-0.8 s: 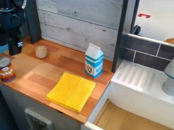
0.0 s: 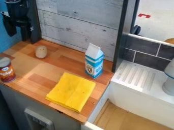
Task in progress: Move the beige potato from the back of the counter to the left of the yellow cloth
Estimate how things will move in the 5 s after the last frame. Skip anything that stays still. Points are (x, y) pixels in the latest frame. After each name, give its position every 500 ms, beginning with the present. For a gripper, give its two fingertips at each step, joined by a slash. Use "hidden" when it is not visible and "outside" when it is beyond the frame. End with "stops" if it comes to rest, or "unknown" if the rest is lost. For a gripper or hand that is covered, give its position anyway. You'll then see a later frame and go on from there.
beige potato: (41, 52) (41, 52) (41, 52) (42, 53) (42, 53) (36, 43) (30, 58) (28, 77) (35, 81) (38, 83) (38, 83)
black robot gripper: (11, 36)/(26, 40) (22, 42)/(37, 45) (29, 47)/(44, 49) (32, 52)/(46, 53) (35, 56)/(47, 57) (28, 45)/(39, 48) (18, 59)/(31, 65) (17, 76)/(29, 83) (25, 80)/(36, 86) (27, 76)/(38, 83) (13, 66)/(26, 74)

